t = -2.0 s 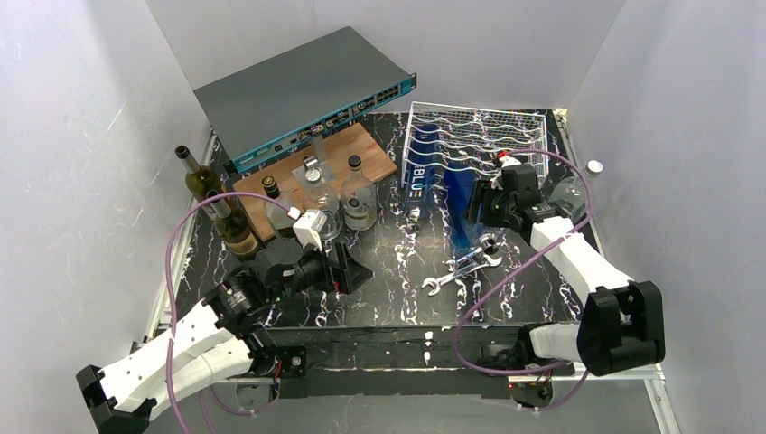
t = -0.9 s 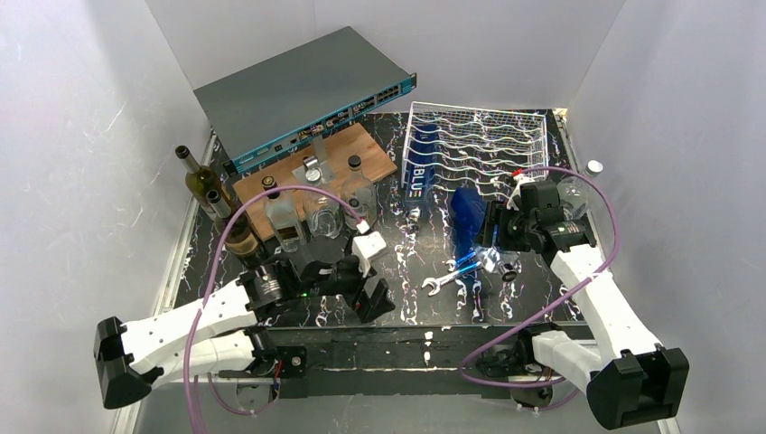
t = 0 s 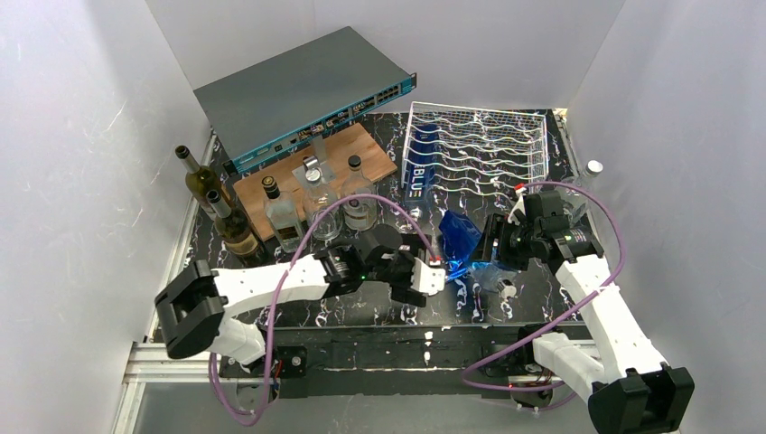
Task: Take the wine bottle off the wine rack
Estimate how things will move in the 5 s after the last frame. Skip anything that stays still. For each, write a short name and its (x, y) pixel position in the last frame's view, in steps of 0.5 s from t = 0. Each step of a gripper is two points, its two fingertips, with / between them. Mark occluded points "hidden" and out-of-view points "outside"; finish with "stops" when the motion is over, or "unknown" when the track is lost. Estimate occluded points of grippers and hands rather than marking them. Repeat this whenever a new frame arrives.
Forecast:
blue glass bottle: (470, 248) (465, 253) (464, 254) (463, 254) (463, 254) (461, 256) (459, 258) (457, 260) (455, 263) (445, 265) (431, 266)
robot's left gripper: (430, 252)/(427, 290) (448, 235)/(444, 272) (462, 230)/(456, 266) (467, 235)/(460, 270) (469, 237)/(463, 271) (468, 241)/(461, 276) (469, 242)/(460, 278) (468, 243)/(458, 276) (466, 251)/(458, 273) (457, 249)/(451, 271) (439, 253)/(433, 276)
robot's right gripper: (471, 256)/(493, 262) (466, 260)/(487, 267) (465, 260)/(485, 267) (464, 260)/(484, 267) (464, 260)/(485, 267) (460, 259)/(479, 268) (457, 257)/(476, 266) (455, 258)/(473, 267) (455, 263)/(473, 270) (446, 255)/(467, 262) (443, 247)/(459, 249)

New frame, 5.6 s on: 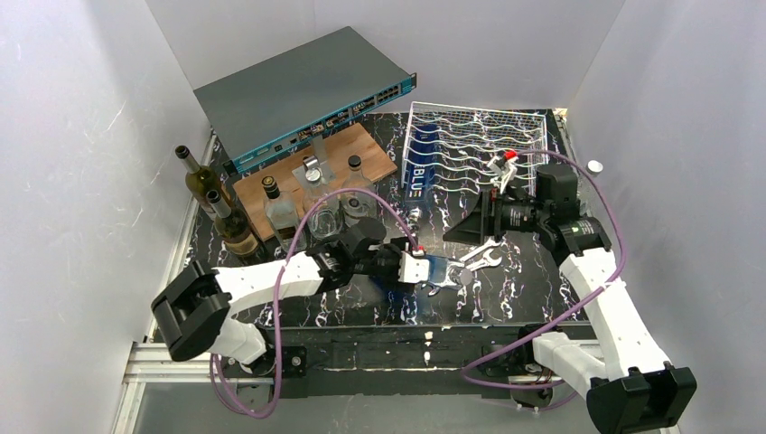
blue glass bottle: (413, 269) (397, 269) (383, 271) (387, 263) (394, 264) (398, 262) (398, 261) (429, 246) (473, 225) (514, 207) (532, 207)
robot's left gripper: (423, 259)/(421, 282) (405, 268)/(407, 291) (387, 266)/(394, 289) (391, 261)/(401, 282) (399, 260)/(408, 280) (404, 256)/(414, 276) (405, 256)/(414, 277) (407, 238)/(424, 269) (391, 238)/(412, 269) (375, 252)/(398, 277) (374, 253)/(397, 276)
robot's right gripper: (443, 232)/(457, 228) (441, 226)/(450, 212) (446, 240)/(450, 210) (436, 268)/(423, 230) (421, 270)/(404, 233) (412, 264)/(399, 231) (410, 260)/(400, 234) (420, 251)/(415, 226) (445, 226)/(448, 202) (499, 192)/(516, 178) (533, 185)/(557, 178)

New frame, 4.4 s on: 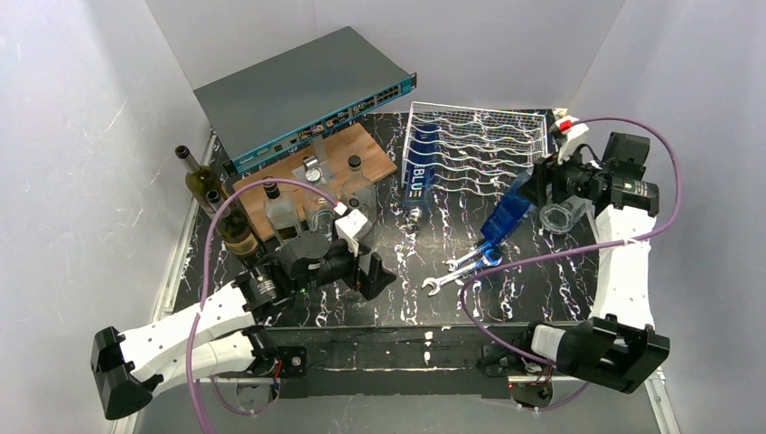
blue glass bottle: (511, 207) (529, 207) (536, 206) stops
robot's left gripper: (373, 253)/(397, 277) (374, 253)/(398, 276) (376, 255)/(399, 276) (377, 255)/(401, 275) (373, 259)/(396, 277) (374, 257)/(401, 272) (384, 251)/(414, 263) (374, 265)/(404, 275) (362, 272)/(392, 279) (356, 272)/(385, 279) (349, 276)/(378, 282)
robot's right gripper: (518, 188)/(539, 177) (535, 184)/(559, 176) (536, 180)/(559, 173) (538, 165)/(572, 152) (548, 132)/(586, 115) (514, 132)/(546, 107) (454, 193)/(474, 164) (421, 213)/(443, 196) (412, 192)/(443, 187) (406, 180)/(438, 176) (409, 177)/(441, 176)

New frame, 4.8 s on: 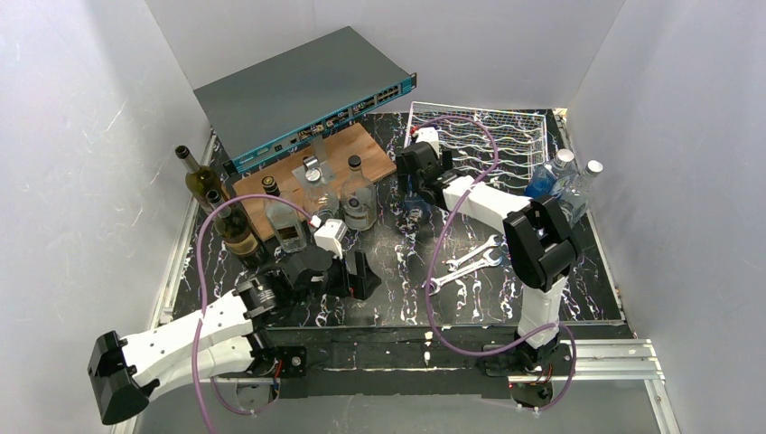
blue bottle with white lettering: (420, 171) (422, 169) (423, 167) (424, 167) (424, 172) (424, 179) (425, 187) (428, 191) (429, 193) (429, 197) (431, 204)
robot's right gripper: (410, 180)/(442, 178) (408, 180)/(440, 180) (411, 187)/(440, 186) (412, 187)/(436, 187) (415, 193)/(439, 193) (417, 196)/(442, 196) (419, 208)/(443, 208) (424, 207)/(443, 212) (423, 212)/(443, 215) (429, 219)/(451, 219) (434, 223)/(457, 222)

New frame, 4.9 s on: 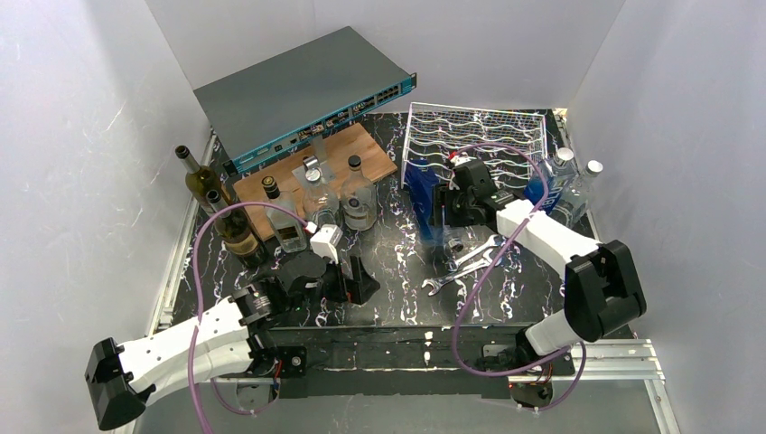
blue bottle with white lettering: (431, 203) (433, 208) (431, 225) (426, 235) (420, 242) (413, 248) (410, 250) (407, 251) (405, 252) (401, 255) (390, 264)
robot's left gripper: (352, 281)/(380, 286) (352, 282)/(381, 287) (355, 278)/(383, 288) (365, 265)/(386, 295) (383, 254)/(392, 292) (403, 252)/(406, 289) (409, 242)/(415, 277) (415, 242)/(420, 277) (411, 238)/(419, 273) (412, 244)/(417, 267) (403, 247)/(410, 270)
robot's right gripper: (431, 220)/(454, 220) (437, 225)/(460, 223) (441, 232)/(464, 230) (442, 246)/(462, 239) (439, 261)/(456, 250) (431, 265)/(446, 254) (428, 263)/(444, 252) (426, 265)/(441, 254) (425, 266)/(439, 255) (423, 265)/(438, 256) (417, 264)/(432, 248)

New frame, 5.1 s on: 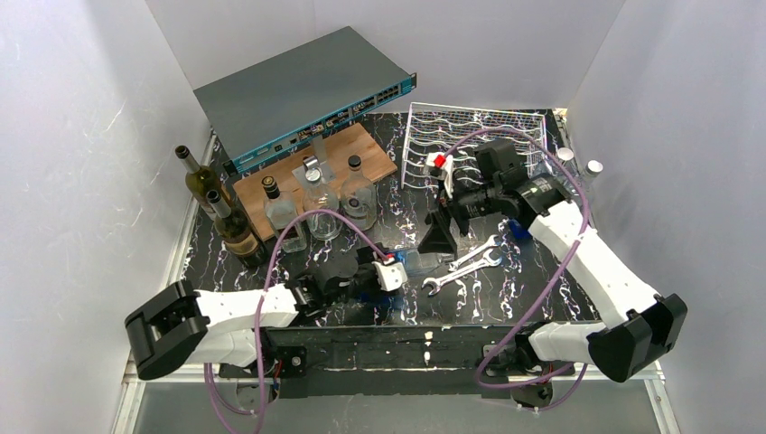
robot's left gripper: (392, 254)/(400, 276) (381, 262)/(391, 283) (380, 265)/(390, 286) (380, 265)/(390, 286) (378, 262)/(388, 283) (383, 263)/(394, 283) (390, 262)/(400, 282) (392, 262)/(402, 282) (391, 261)/(402, 281) (375, 233)/(399, 263) (346, 240)/(373, 266)
robot's right gripper: (417, 248)/(425, 222) (435, 257)/(423, 217) (427, 269)/(409, 230) (416, 271)/(399, 234) (418, 263)/(402, 224) (407, 266)/(392, 230) (402, 273)/(386, 239) (399, 272)/(386, 243) (396, 269)/(384, 243) (390, 260)/(379, 235) (378, 236)/(373, 211)

